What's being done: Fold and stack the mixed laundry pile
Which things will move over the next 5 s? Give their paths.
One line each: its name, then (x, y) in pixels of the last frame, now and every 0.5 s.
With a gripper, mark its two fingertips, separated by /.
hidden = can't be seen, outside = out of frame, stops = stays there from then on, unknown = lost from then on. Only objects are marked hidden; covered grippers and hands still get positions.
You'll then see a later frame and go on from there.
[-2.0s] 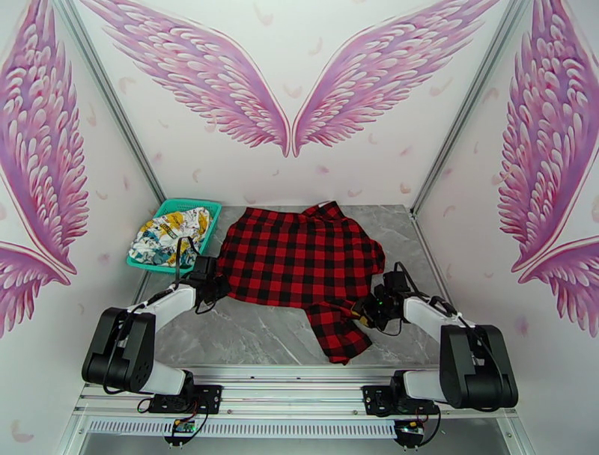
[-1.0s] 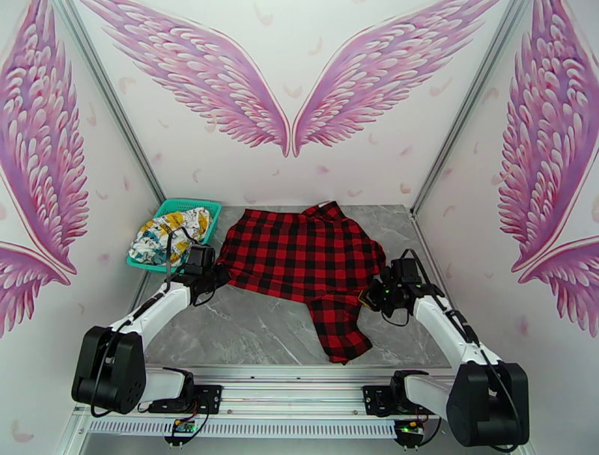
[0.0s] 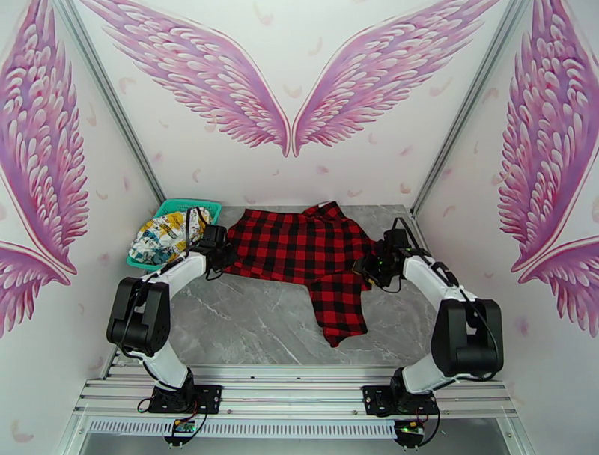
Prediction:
red and black plaid shirt: (307, 258) (307, 258) (303, 250) stops
left gripper: (235, 256)/(235, 258) (235, 256)/(235, 258) (237, 254)/(237, 257) (236, 250)/(236, 253) (236, 246)/(237, 249) (239, 243)/(241, 247) (252, 243)/(255, 254) (264, 252)/(264, 263) (257, 246)/(257, 259) (256, 242)/(256, 257) (277, 247)/(276, 261)
right gripper: (354, 266)/(362, 281) (347, 320)/(359, 333) (344, 270)/(346, 273) (341, 237)/(343, 241) (342, 228)/(344, 234) (343, 227)/(349, 235) (343, 237)/(355, 250) (326, 265)/(332, 274) (302, 243)/(304, 249) (282, 232)/(284, 239) (314, 231)/(329, 244)

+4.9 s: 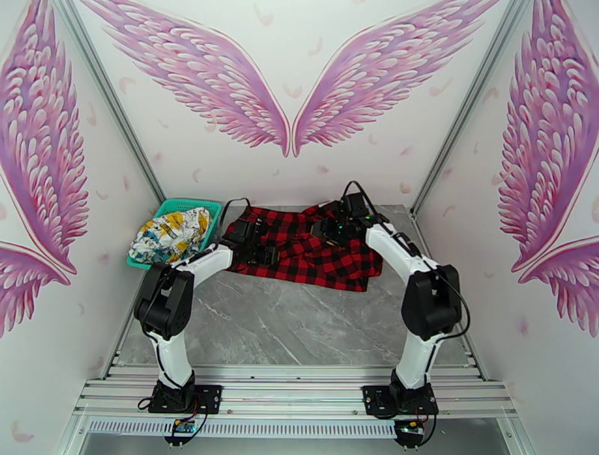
left gripper: (277, 248)/(276, 263) (278, 242)/(277, 251) (278, 236)/(278, 240) (264, 214)/(264, 218) (249, 228)/(249, 232) (241, 251)/(241, 255) (234, 248)/(234, 252) (235, 256)/(235, 262) (234, 246)/(234, 252) (233, 236)/(233, 243) (230, 238)/(230, 248)
right gripper: (312, 228)/(326, 242) (325, 242)/(340, 255) (338, 254)/(354, 268) (340, 250)/(353, 269) (340, 254)/(351, 278) (340, 266)/(353, 288) (340, 268)/(354, 289) (340, 268)/(354, 289) (341, 268)/(355, 288) (343, 268)/(358, 286) (346, 270)/(358, 284)

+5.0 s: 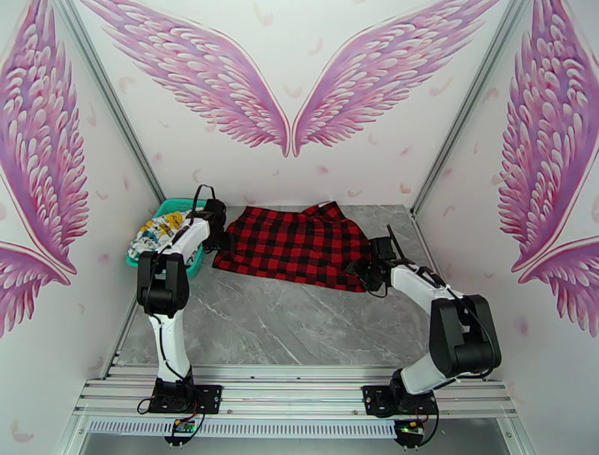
red and black plaid shirt: (301, 247) (301, 247) (297, 249) (297, 249) (297, 250) (299, 269) (297, 282) (298, 286) (303, 288) stops
left gripper: (230, 238)/(230, 248) (256, 239)/(255, 251) (243, 243)/(242, 256) (254, 226)/(253, 240) (259, 242)/(257, 254) (257, 272)/(255, 286) (258, 272)/(256, 286) (262, 266)/(261, 279) (265, 254)/(264, 266) (260, 240)/(258, 252) (253, 236)/(251, 248)
right gripper: (346, 270)/(358, 284) (319, 261)/(330, 270) (334, 271)/(344, 279) (338, 261)/(346, 269) (327, 270)/(336, 276) (347, 293)/(357, 301) (347, 289)/(357, 296) (354, 282)/(364, 290) (367, 273)/(376, 281) (355, 246)/(361, 255) (339, 231)/(343, 241)

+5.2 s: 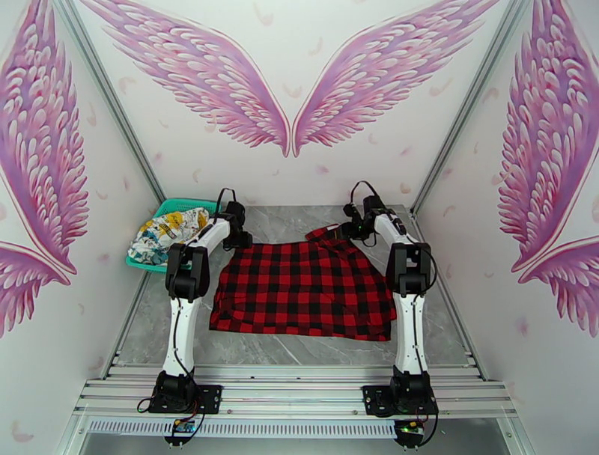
left gripper: (252, 237)/(250, 248) (247, 242)/(246, 246) (247, 241)/(245, 246) (249, 236)/(246, 247) (248, 238)/(245, 247) (246, 240)/(244, 246) (246, 236)/(243, 245) (248, 235)/(245, 245) (244, 239)/(243, 244) stops
right gripper: (336, 230)/(340, 240) (339, 230)/(341, 235) (346, 225)/(349, 232) (344, 230)/(348, 240) (343, 233)/(346, 242) (348, 234)/(350, 239) (350, 228)/(353, 238) (351, 226)/(354, 238) (351, 233)/(353, 237) (355, 231)/(357, 234) (359, 235)/(360, 238)

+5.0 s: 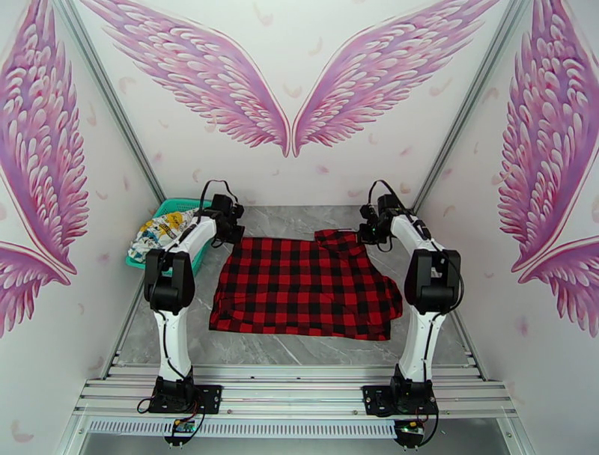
red and black plaid shirt: (306, 286) (306, 288) (307, 293) (309, 300) (309, 300) (309, 300) (309, 299) (309, 298) (309, 298) (308, 302) (307, 303)
left gripper: (240, 238)/(239, 242) (236, 244)/(235, 247) (233, 255)/(232, 258) (234, 282)/(233, 286) (237, 264)/(235, 278) (271, 268)/(266, 280) (269, 277)/(266, 289) (269, 277)/(266, 289) (269, 277)/(266, 289) (272, 274)/(270, 287) (298, 286)/(293, 301)
right gripper: (359, 235)/(360, 239) (364, 242)/(365, 246) (366, 254)/(367, 257) (368, 282)/(369, 286) (364, 280)/(369, 292) (348, 242)/(354, 252) (336, 240)/(340, 247) (338, 233)/(340, 237) (341, 237)/(343, 241) (334, 287)/(336, 295) (343, 300)/(343, 314)

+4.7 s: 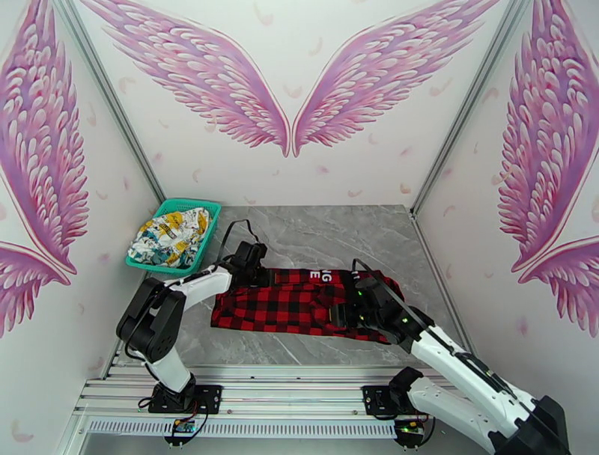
left gripper: (273, 273)/(271, 286) (314, 295)/(308, 311) (328, 309)/(319, 322) (325, 314)/(321, 319) (305, 297)/(303, 301) (287, 286)/(286, 291) (273, 283)/(271, 290) (266, 296)/(264, 312) (268, 291)/(266, 304) stops
right gripper: (330, 311)/(332, 322) (352, 292)/(350, 308) (356, 293)/(354, 309) (357, 293)/(355, 309) (353, 291)/(349, 307) (352, 286)/(348, 301) stops

